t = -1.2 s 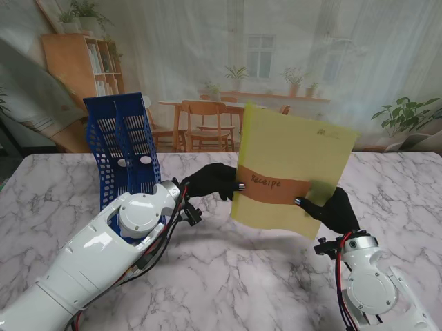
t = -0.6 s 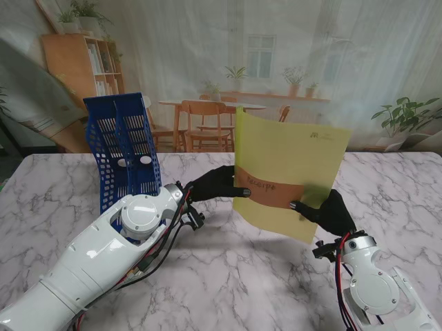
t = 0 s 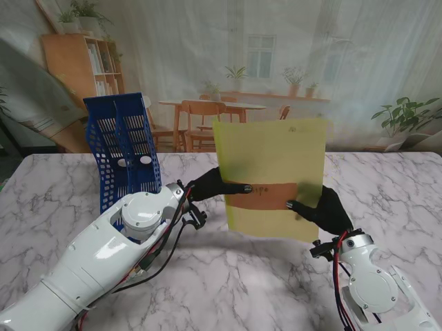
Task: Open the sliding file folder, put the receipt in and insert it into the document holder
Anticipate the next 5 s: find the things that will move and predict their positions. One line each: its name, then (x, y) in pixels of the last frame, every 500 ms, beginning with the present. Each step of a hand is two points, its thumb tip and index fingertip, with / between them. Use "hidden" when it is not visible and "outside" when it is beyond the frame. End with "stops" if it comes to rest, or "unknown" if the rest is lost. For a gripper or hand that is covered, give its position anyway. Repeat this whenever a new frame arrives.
yellow sliding file folder with receipt: (272, 179) (277, 172) (258, 151) (196, 110) (112, 87) (88, 90) (84, 97) (100, 103) (105, 108) (113, 116) (128, 148)
left robot hand: (249, 188)/(251, 172) (252, 181)/(252, 166) (235, 166)/(231, 149) (179, 138)/(167, 120) (106, 124)/(85, 107) (87, 128)/(65, 115) (87, 133)/(66, 122) (105, 133)/(88, 124) (112, 135)/(98, 127) (119, 138)/(106, 130) (129, 142)/(116, 129)
right robot hand: (289, 204)/(298, 189) (291, 200)/(301, 183) (294, 192)/(302, 168) (300, 186)/(304, 161) (297, 186)/(301, 163) (297, 186)/(300, 163) (299, 186)/(301, 164) (301, 187)/(303, 164) (305, 188)/(306, 166) stops

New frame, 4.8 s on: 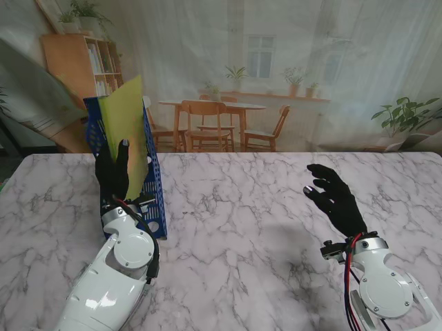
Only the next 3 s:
yellow sliding file folder with receipt: (126, 141) (132, 159) (139, 169) (148, 169) (152, 168) stops
left robot hand: (126, 142)/(113, 130) (135, 143)/(122, 127) (136, 128)/(122, 104) (148, 97)/(143, 68) (210, 114)/(220, 95) (231, 183)/(237, 174) (198, 196)/(202, 185)
right robot hand: (306, 190)/(308, 167) (306, 190)/(309, 167) (308, 189)/(310, 166) (307, 187)/(307, 164) (294, 186)/(291, 162) (271, 191)/(267, 170) (260, 202)/(258, 183)

